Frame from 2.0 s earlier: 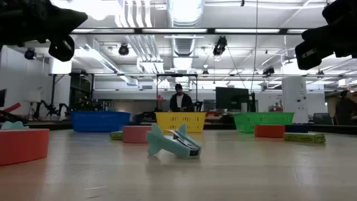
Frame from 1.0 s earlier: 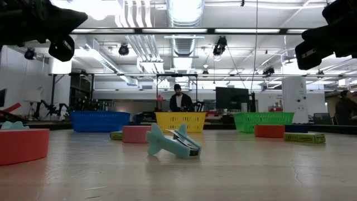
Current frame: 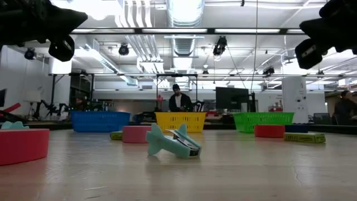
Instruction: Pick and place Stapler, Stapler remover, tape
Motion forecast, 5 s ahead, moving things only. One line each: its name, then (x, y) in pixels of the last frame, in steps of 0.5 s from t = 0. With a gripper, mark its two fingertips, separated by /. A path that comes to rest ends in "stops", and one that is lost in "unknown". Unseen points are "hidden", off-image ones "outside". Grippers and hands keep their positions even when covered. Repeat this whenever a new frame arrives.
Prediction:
dark blue tape roll: (297, 130) (297, 130) (297, 130) (297, 130) (297, 130) (298, 130) (290, 119) (271, 97) (268, 102) (268, 115) hidden
robot's right gripper: (300, 27)/(300, 27) (282, 60)/(280, 65) (288, 95)/(289, 97) (286, 117)/(294, 117) (291, 131)/(297, 127) (292, 131)/(294, 129) (280, 112)/(282, 112) (256, 88)/(257, 88) (261, 100)/(263, 100) (263, 117)/(264, 116) (261, 116)/(265, 115)

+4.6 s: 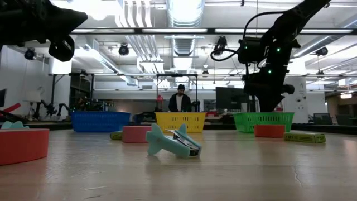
red tape roll: (269, 131) (269, 131) (269, 131) (269, 131) (269, 131) (268, 125) (261, 103) (258, 88) (263, 93) (265, 111) (266, 118)
robot's right gripper: (263, 118)/(265, 117) (260, 116)/(265, 115) (253, 103)/(257, 103) (259, 105)/(261, 106) (267, 128)/(268, 127) (267, 130)/(267, 130) (256, 103)/(257, 103) (249, 78)/(250, 79) (256, 92)/(258, 92) (261, 113)/(262, 113) (261, 118)/(262, 117)

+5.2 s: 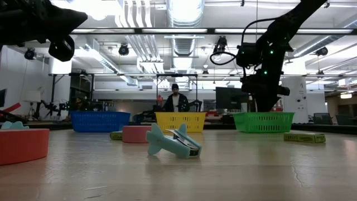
green staple box: (305, 137) (305, 137) (305, 137) (305, 137) (305, 137) (305, 137) (304, 137) (303, 137) (296, 134) (259, 113) (218, 87)
robot's right gripper: (260, 117)/(263, 117) (256, 108)/(262, 109) (247, 88)/(251, 90) (262, 83)/(265, 86) (291, 90)/(295, 96) (303, 121)/(307, 121) (303, 135)/(306, 134) (307, 141)/(307, 139) (303, 140)/(302, 139) (261, 115)/(261, 116) (215, 85)/(218, 87)

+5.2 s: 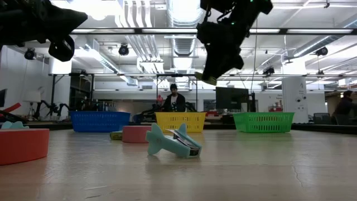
green staple box: (206, 79) (199, 88) (194, 104) (195, 104) hidden hidden hidden hidden hidden hidden hidden
pink tape roll: (140, 134) (140, 134) (140, 134) (140, 134) (140, 134) (140, 134) (140, 134) (141, 133) (150, 129) (179, 108) (216, 78)
robot's right gripper: (205, 80)/(209, 83) (195, 90)/(200, 92) (190, 104)/(196, 106) (190, 104)/(196, 105) (189, 102)/(197, 104) (163, 82)/(167, 86) (143, 93)/(144, 96) (142, 130)/(143, 130) (149, 130)/(149, 130) (173, 99)/(173, 99) (214, 77)/(214, 77)

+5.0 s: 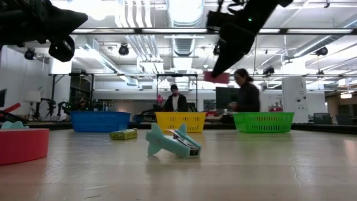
pink tape roll: (216, 78) (247, 90) (250, 104) (250, 111) hidden hidden hidden hidden hidden hidden hidden
robot's left gripper: (85, 22)/(85, 20) (85, 22)/(85, 21) (85, 22)/(85, 21) (85, 22)/(85, 21) (85, 22)/(85, 21) (85, 22)/(85, 21) (85, 22)/(85, 21) (85, 22)/(85, 21) (88, 15)/(88, 14) (82, 25)/(82, 25) (55, 19)/(48, 9)
robot's right gripper: (214, 77)/(214, 77) (241, 88)/(243, 88) (242, 105)/(244, 105) (243, 113)/(245, 112) (241, 113)/(246, 113) (236, 95)/(241, 96) (223, 61)/(225, 66) (224, 46)/(225, 51) (220, 65)/(221, 68) (219, 62)/(220, 65) (223, 68)/(224, 70)

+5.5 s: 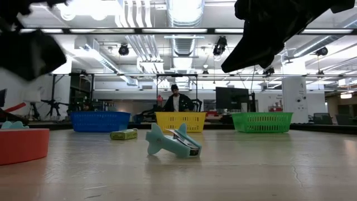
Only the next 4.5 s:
red tape roll: (10, 146) (10, 144) (10, 146) (10, 146) (75, 73) (139, 1) hidden hidden hidden hidden
robot's left gripper: (24, 75)/outside (4, 127)/outside (16, 112)/outside (7, 153)/outside (72, 100)/(68, 99) outside outside outside outside outside
robot's right gripper: (224, 69)/(224, 71) (222, 67)/(222, 69) (222, 67)/(222, 69) (220, 65)/(221, 66) (216, 59)/(216, 61) (206, 24)/(205, 30) outside outside outside outside

